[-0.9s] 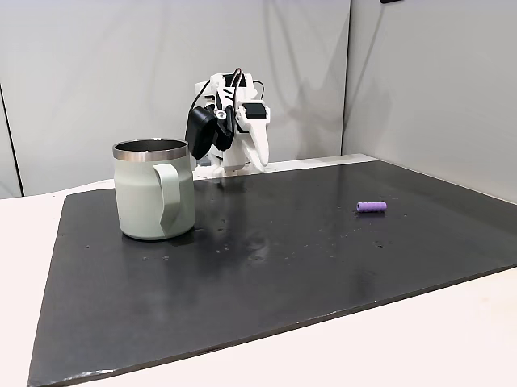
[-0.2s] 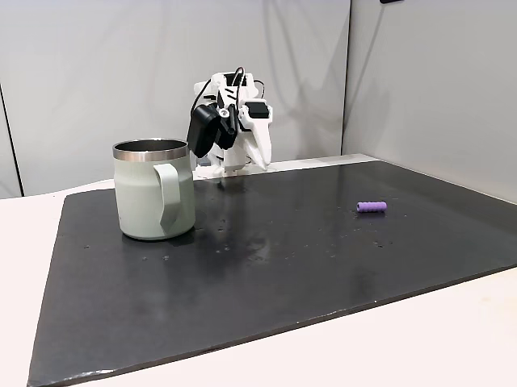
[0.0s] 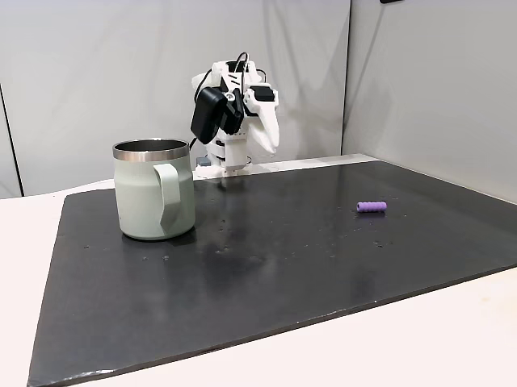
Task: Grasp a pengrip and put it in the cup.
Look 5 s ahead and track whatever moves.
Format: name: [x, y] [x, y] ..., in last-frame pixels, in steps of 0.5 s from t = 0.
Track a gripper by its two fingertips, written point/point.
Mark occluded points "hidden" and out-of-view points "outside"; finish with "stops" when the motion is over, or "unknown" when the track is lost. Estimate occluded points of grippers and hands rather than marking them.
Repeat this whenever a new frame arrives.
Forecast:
purple pen grip: [372, 207] [372, 207] [372, 207] [372, 207] [372, 207] [372, 207] [372, 207] [372, 207] [369, 206] [366, 197] [359, 158]
white robot gripper: [276, 147]/[274, 153] [302, 113]/[300, 119] [344, 129]/[340, 134] [359, 166]/[355, 168] [371, 189]/[367, 190] [380, 193]/[376, 193] [388, 202]/[374, 199] [389, 208]/[372, 203] [376, 210]/[367, 206] [370, 201]/[364, 198] [364, 161]/[357, 158]

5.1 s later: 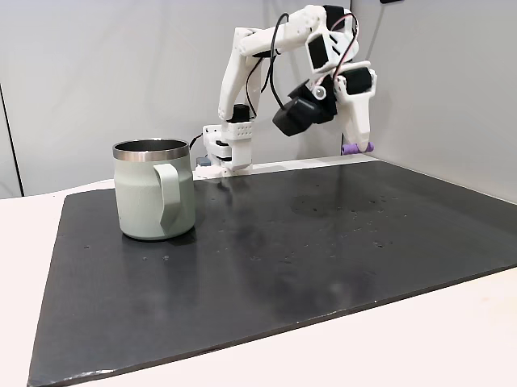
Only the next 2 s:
purple pen grip: [357, 148] [289, 108] [201, 93] [154, 109] [150, 135]
white robot gripper: [363, 152]/[355, 149] [291, 109]/[289, 108] [200, 94]/[203, 93] [152, 112]/[157, 110] [147, 139]/[153, 136]

